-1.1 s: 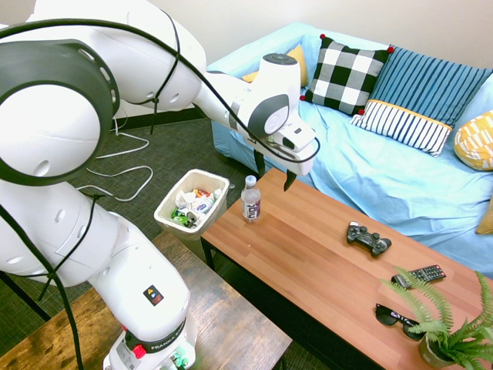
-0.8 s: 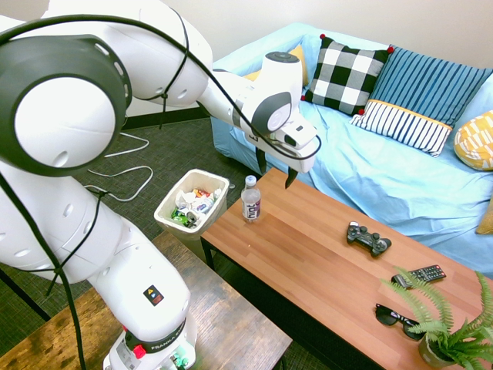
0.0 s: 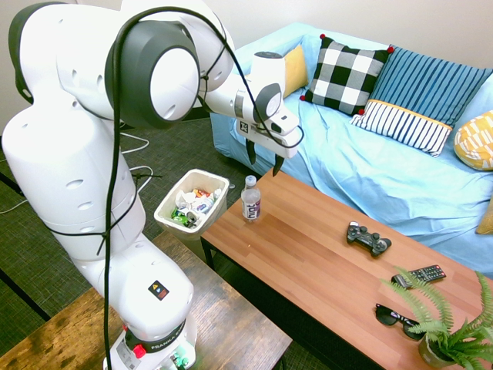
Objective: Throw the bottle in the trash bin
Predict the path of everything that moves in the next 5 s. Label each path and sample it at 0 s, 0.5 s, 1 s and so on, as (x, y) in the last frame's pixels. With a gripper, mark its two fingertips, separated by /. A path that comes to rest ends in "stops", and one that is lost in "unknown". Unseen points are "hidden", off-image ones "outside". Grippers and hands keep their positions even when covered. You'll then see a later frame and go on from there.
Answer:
clear plastic bottle: (251, 200) (251, 200) (251, 200) (251, 200) (251, 200) (251, 200) (239, 187) (215, 170) (200, 169) (196, 175) (199, 191)
gripper: (275, 176)/(256, 165) (267, 185)/(248, 175) (265, 191)/(246, 180) (262, 192)/(244, 182) (259, 192)/(244, 183) (255, 190)/(246, 185) (248, 174)/(241, 171) (210, 157)/(203, 156) (195, 158)/(189, 159) (190, 160)/(184, 160) (193, 159)/(184, 159)

